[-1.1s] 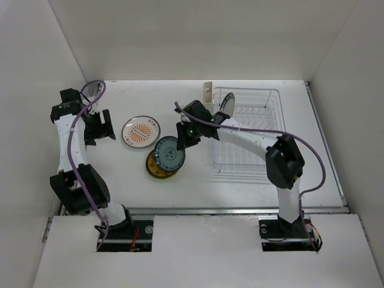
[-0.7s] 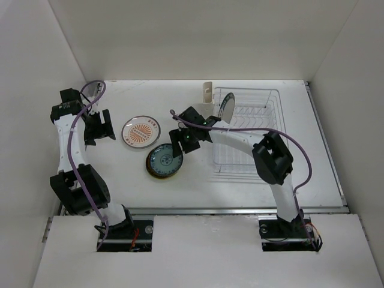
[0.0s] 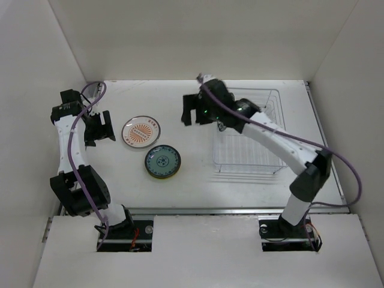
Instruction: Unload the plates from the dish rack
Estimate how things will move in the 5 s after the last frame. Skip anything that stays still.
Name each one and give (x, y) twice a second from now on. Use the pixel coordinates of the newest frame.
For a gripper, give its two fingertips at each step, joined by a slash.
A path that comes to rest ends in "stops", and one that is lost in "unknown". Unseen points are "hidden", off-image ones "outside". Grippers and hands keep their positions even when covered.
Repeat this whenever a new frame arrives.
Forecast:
white plate with green lettered rim: (226, 112) (226, 112) (232, 106) (226, 101) (187, 115) (158, 131) (156, 133) (157, 132) (155, 129) (145, 126) (135, 128)
robot's left gripper: (96, 144)/(115, 139) (95, 144)/(114, 139) (95, 145)/(114, 140) (106, 137)/(125, 134) (128, 133)/(146, 133) (136, 137)/(145, 136) (139, 140)/(142, 139) (138, 137)/(140, 137) (142, 133)/(143, 132) (133, 138)/(134, 138) (120, 132)/(121, 131)
robot's right gripper: (183, 119)/(203, 116) (223, 103)/(240, 106) (235, 110)/(236, 110) (256, 92)/(257, 92) (186, 119)/(186, 119) (168, 129)/(168, 129) (167, 131)/(167, 131) (164, 130)/(166, 130) (157, 134)/(167, 133) (168, 116)/(185, 115) (188, 94)/(207, 92)

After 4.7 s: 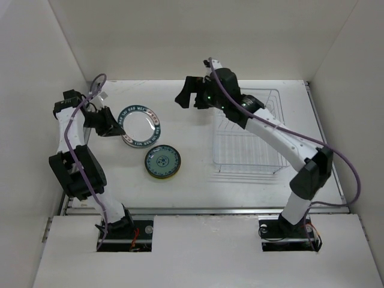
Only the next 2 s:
robot's left gripper: (124, 133)/(125, 132) (121, 137)/(122, 136) (118, 141)/(130, 136) (99, 133)/(118, 128) (58, 133)/(85, 124)
robot's right gripper: (176, 100)/(194, 99) (193, 100)/(213, 97) (203, 108)/(223, 105) (224, 106)/(245, 106) (264, 112)/(288, 117)

